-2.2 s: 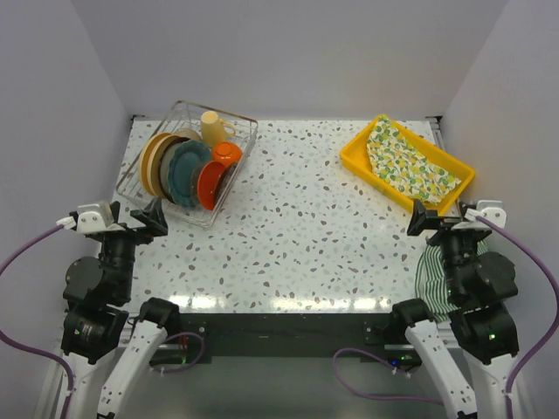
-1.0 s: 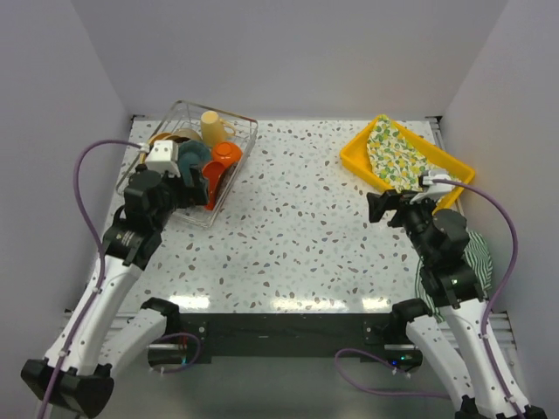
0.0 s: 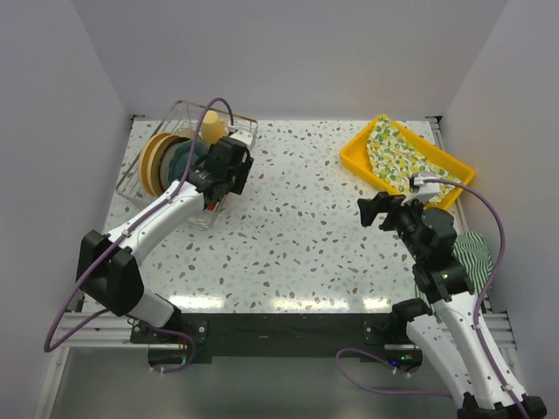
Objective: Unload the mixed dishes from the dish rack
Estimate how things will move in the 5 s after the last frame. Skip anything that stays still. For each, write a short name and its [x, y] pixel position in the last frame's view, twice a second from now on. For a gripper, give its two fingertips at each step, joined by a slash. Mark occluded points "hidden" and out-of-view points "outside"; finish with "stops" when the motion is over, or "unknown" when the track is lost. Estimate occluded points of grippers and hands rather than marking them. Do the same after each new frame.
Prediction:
dark red floral plate: hidden hidden hidden hidden [261, 174] [288, 194] [291, 194] [293, 194] [296, 182] [294, 172] [295, 173]
robot's left gripper: [215, 173]/[235, 180] [219, 176]/[225, 179] [218, 176]/[219, 176] [215, 156]/[216, 157] [242, 171]/[243, 171] [269, 196]/[270, 196] [272, 196]/[273, 196] [234, 195]/[260, 192] [183, 197]/[217, 195] [171, 208]/[205, 204] [174, 208]/[209, 205]
robot's right gripper: [359, 199]/[390, 197] [359, 200]/[390, 197] [359, 200]/[390, 197] [347, 203]/[375, 199] [324, 195]/[343, 191] [306, 199]/[318, 199] [310, 202]/[311, 202] [311, 207]/[312, 208] [314, 187]/[314, 188] [307, 179]/[308, 180] [310, 171]/[329, 185]

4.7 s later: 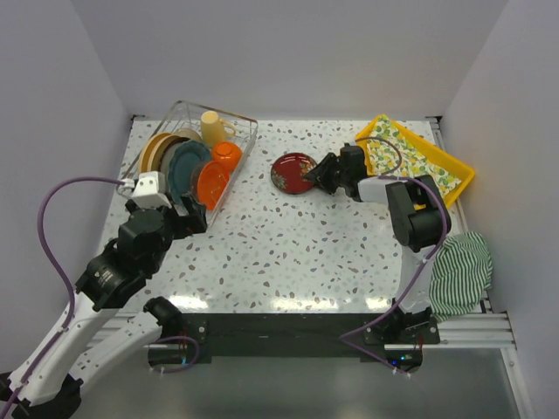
orange plate: [211, 184] [211, 184] [211, 184] [211, 184] [211, 184] [211, 184] [211, 184] [211, 184] [211, 173] [227, 166] [260, 183]
robot's left gripper: [170, 209]/[205, 205] [178, 206]/[213, 204] [192, 194]/[221, 197] [195, 177]/[209, 178] [199, 176]/[209, 177] [196, 167]/[207, 168] [199, 175]/[207, 176] [201, 177]/[204, 178] [197, 169]/[199, 170] [202, 156]/[204, 156] [239, 188]/[241, 188]
robot's right gripper: [305, 176]/[313, 183] [319, 173]/[341, 186] [334, 198]/[361, 202] [335, 216]/[360, 219] [334, 218]/[360, 220] [334, 218]/[359, 220] [335, 221]/[360, 223] [335, 222]/[360, 224] [335, 222]/[360, 224] [326, 219]/[348, 220] [314, 208]/[330, 208]

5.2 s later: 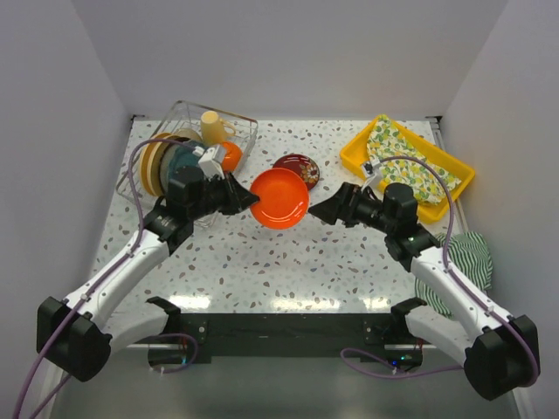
orange plate: [279, 198] [292, 202] [293, 197] [293, 186] [294, 171] [298, 172] stops
robot's left gripper: [256, 197]/[258, 197] [271, 200]/[272, 200] [261, 200]/[273, 200] [206, 189]/[237, 191] [175, 203]/[209, 202] [173, 208]/[207, 207] [178, 208]/[212, 208] [183, 201]/[215, 204] [180, 184]/[203, 187] [183, 182]/[196, 184] [188, 182]/[189, 182]
robot's right gripper: [309, 209]/[324, 209] [311, 211]/[315, 211] [314, 209]/[314, 209] [311, 191]/[312, 191] [312, 179]/[312, 180] [310, 178]/[314, 180] [308, 182]/[327, 186] [320, 193]/[345, 192] [328, 208]/[354, 207] [331, 214]/[357, 213] [331, 216]/[357, 214]

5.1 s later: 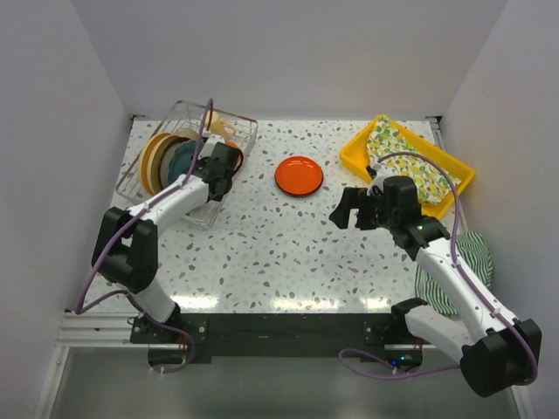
clear glass plate: hidden [205, 173] [220, 166] [249, 187] [263, 208] [273, 201] [285, 184] [297, 174] [300, 176] stops
robot's left gripper: [188, 181]/[188, 181] [177, 167]/[177, 167] [188, 164]/[189, 164] [229, 198]/[229, 198] [240, 214]/[240, 214] [227, 217]/[245, 215] [181, 203]/[215, 200] [158, 211]/[193, 208] [159, 212]/[195, 210] [171, 202]/[206, 204] [157, 176]/[183, 176]
robot's right gripper: [331, 216]/[357, 214] [329, 215]/[355, 214] [316, 207]/[337, 205] [286, 212]/[304, 208] [280, 218]/[291, 216] [288, 215]/[288, 214] [301, 193]/[302, 193] [316, 179]/[317, 179] [308, 180]/[322, 185] [321, 182]/[346, 184] [326, 198]/[352, 195]

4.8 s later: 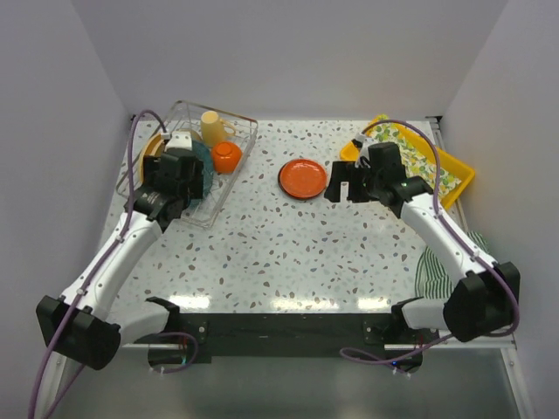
teal scalloped plate: [190, 174] [190, 174] [190, 174] [190, 174] [191, 174] [188, 168] [186, 160] [185, 152] [221, 167] [254, 186] [268, 200]
robot's left gripper: [156, 183]/[189, 184] [158, 168]/[176, 168] [165, 167]/[177, 167] [172, 169]/[179, 169] [176, 170]/[181, 171] [174, 169]/[180, 170] [166, 150]/[172, 151] [161, 146]/[166, 146] [195, 157]/[199, 157] [238, 189]/[241, 188] [244, 196]/[247, 195]
robot's right gripper: [326, 194]/[353, 193] [323, 203]/[348, 199] [321, 204]/[345, 199] [320, 206]/[343, 201] [319, 205]/[343, 201] [318, 207]/[341, 204] [318, 207]/[341, 203] [315, 206]/[337, 202] [300, 203]/[319, 201] [283, 200]/[300, 203] [286, 202]/[291, 203]

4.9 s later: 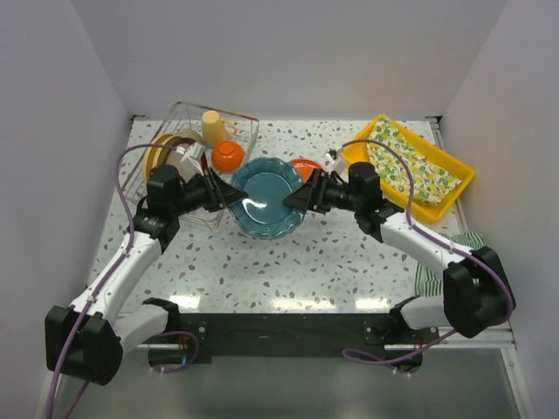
teal scalloped plate: [267, 198] [278, 216] [303, 227] [327, 227] [339, 223] [339, 218] stops
robot's left gripper: [244, 194]/[246, 193] [236, 200]/[248, 198] [204, 183]/[232, 184] [184, 180]/[216, 183] [180, 180]/[213, 184] [180, 180]/[212, 184] [176, 180]/[209, 184] [167, 176]/[202, 178] [156, 175]/[184, 175] [156, 175]/[176, 174] [156, 173]/[169, 171]
robot's right gripper: [284, 201]/[293, 203] [294, 215]/[295, 215] [329, 229]/[330, 230] [346, 236]/[347, 238] [355, 233]/[356, 234] [354, 225]/[355, 227] [361, 214]/[375, 229] [358, 219]/[380, 233] [348, 216]/[373, 223] [344, 220]/[369, 225] [344, 220]/[369, 225]

